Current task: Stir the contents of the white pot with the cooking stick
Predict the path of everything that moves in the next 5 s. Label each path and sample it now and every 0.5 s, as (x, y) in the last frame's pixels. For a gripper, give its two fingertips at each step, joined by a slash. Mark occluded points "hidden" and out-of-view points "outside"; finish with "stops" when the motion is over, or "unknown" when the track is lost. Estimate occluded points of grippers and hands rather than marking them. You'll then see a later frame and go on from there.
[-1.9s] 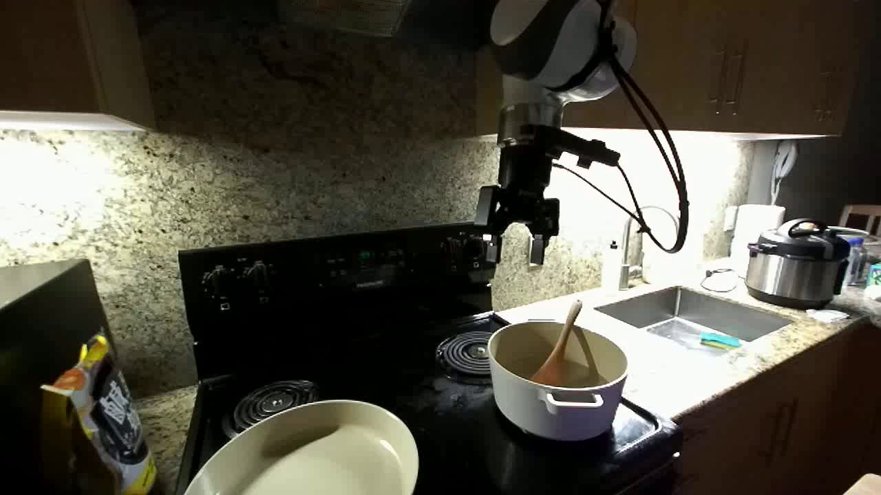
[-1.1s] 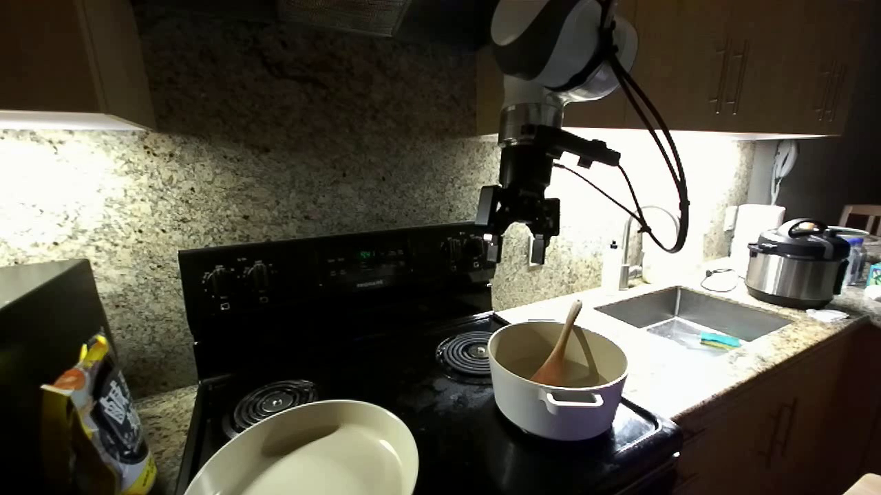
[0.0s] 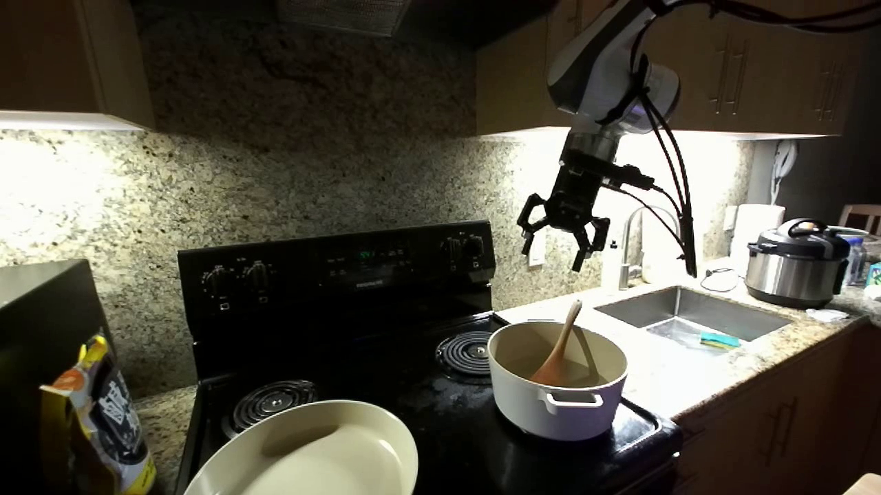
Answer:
gripper: (574, 272)/(527, 257) (575, 274)/(529, 257) (592, 281)/(548, 267) (588, 296)/(546, 284) (607, 308)/(564, 296) (593, 311)/(551, 299) (591, 326)/(550, 313) (604, 324)/(563, 308) (591, 312)/(553, 295) stops

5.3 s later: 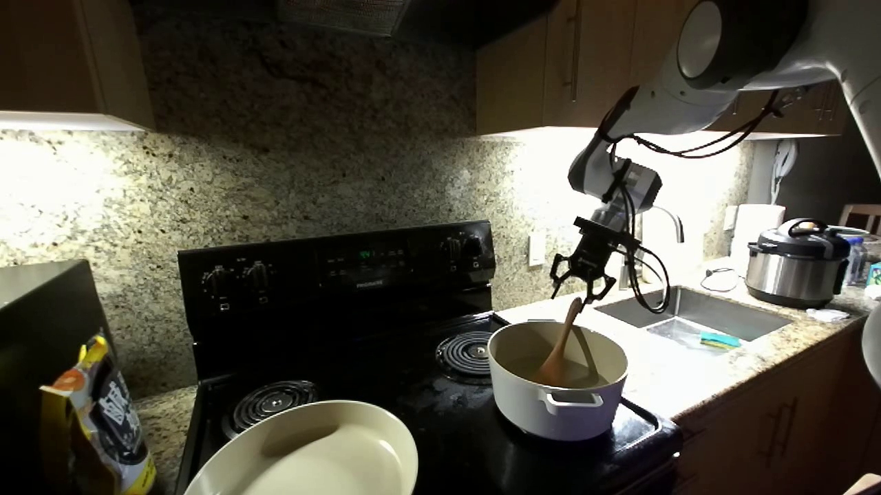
wooden spoon: (557, 353) (555, 352) (559, 354) (564, 354) (567, 351) (561, 347) (555, 342) (559, 340) (567, 344) (563, 345) (557, 335)
gripper: (579, 314)/(554, 302) (571, 317)/(562, 313) (575, 318)/(565, 314) (587, 316)/(577, 312) (594, 307)/(583, 302) (576, 302)/(566, 298) (574, 300)/(565, 295) (585, 290)/(575, 286) (598, 297)/(588, 294) (591, 302)/(581, 298) (581, 282)/(571, 279)

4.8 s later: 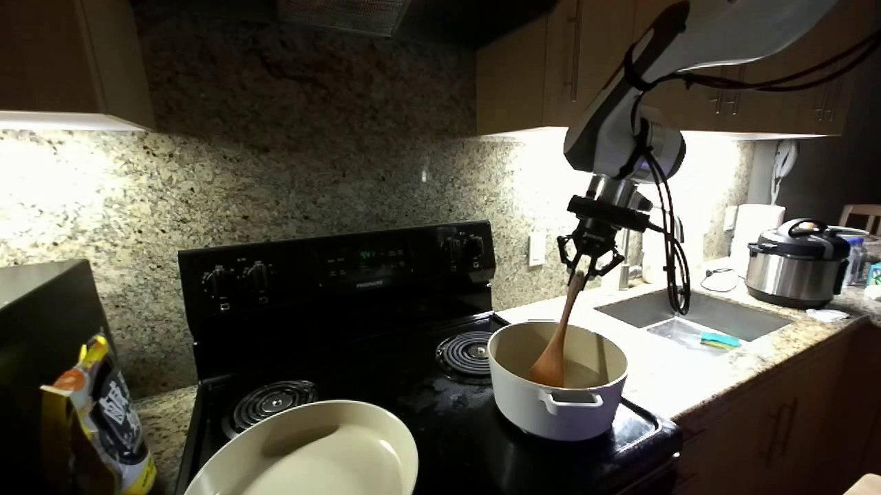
wooden spoon: (556, 340) (560, 332) (566, 333) (563, 339) (559, 339) (569, 334) (582, 335) (584, 341) (572, 344) (557, 353) (557, 353)
gripper: (581, 291)/(570, 287) (586, 274)/(576, 271) (597, 274)/(586, 271) (586, 291)/(575, 289) (573, 288)/(562, 286) (586, 277)/(576, 275) (606, 273)/(596, 272) (605, 285)/(594, 283) (585, 281)/(574, 280) (568, 261)/(558, 259) (576, 258)/(565, 255)

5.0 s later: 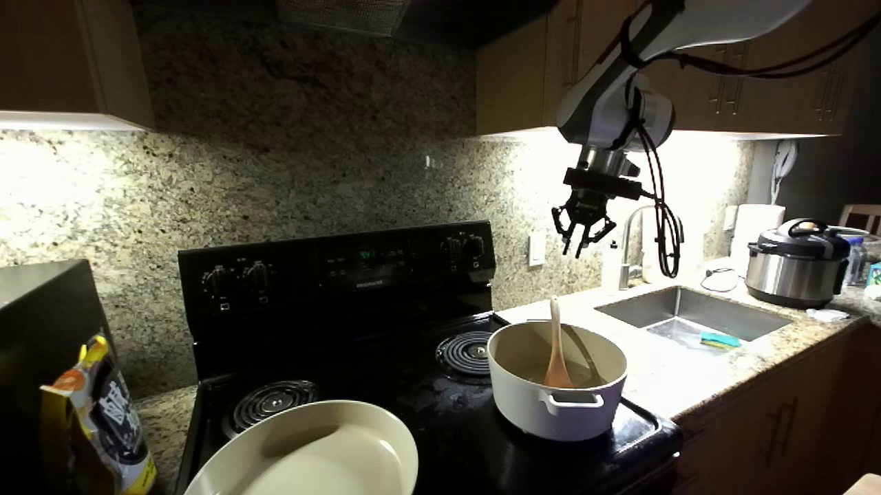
gripper: (576, 258)/(565, 255) (594, 276)/(564, 268) (586, 280)/(545, 271) (574, 292)/(535, 286) (570, 303)/(532, 299) (566, 310)/(542, 308) (571, 312)/(546, 312) (553, 310)/(542, 310) (565, 305)/(554, 306) (573, 300)/(561, 300) (562, 302)/(550, 302)

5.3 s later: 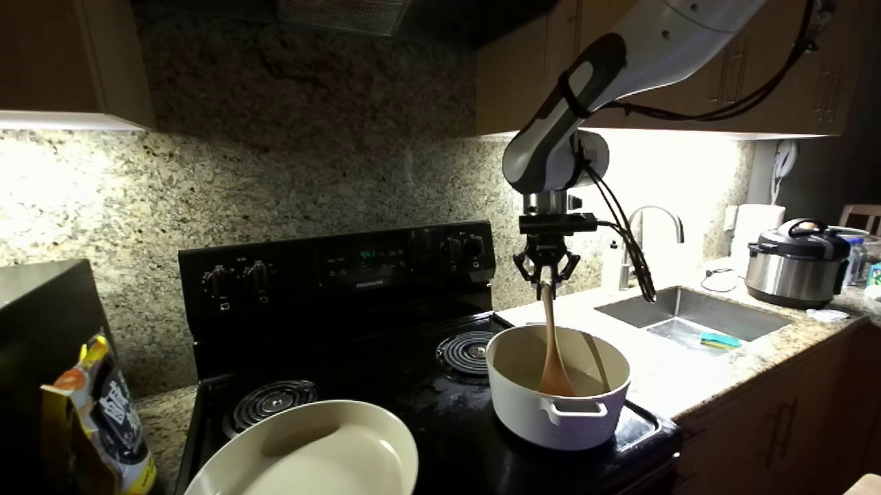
wooden spoon: (552, 352) (544, 336) (551, 326) (552, 334) (547, 332) (552, 329) (565, 332) (561, 340) stops
gripper: (552, 300)/(540, 300) (554, 279)/(542, 277) (566, 265)/(555, 263) (562, 268)/(550, 267) (547, 265)/(535, 263) (564, 259)/(553, 257) (577, 265)/(565, 264) (561, 272)/(549, 272) (555, 269)/(543, 268) (566, 268)/(555, 266) (572, 271)/(561, 270)

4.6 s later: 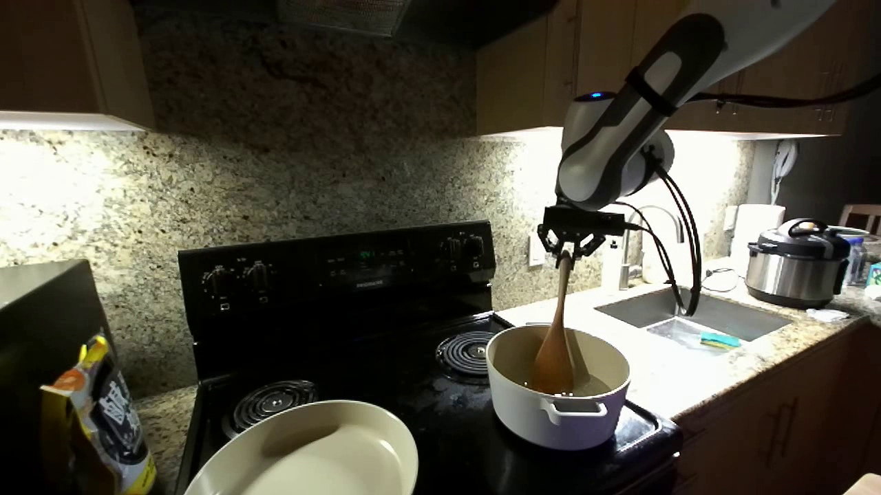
gripper: (569, 268)/(558, 267) (572, 271)/(561, 269) (558, 269)/(546, 268) (543, 268)/(532, 268) (550, 258)/(538, 257) (558, 268)/(547, 268) (541, 280)/(529, 281) (539, 270)/(527, 270) (560, 261)/(549, 261) (555, 271)/(543, 271) (537, 267)/(525, 267)

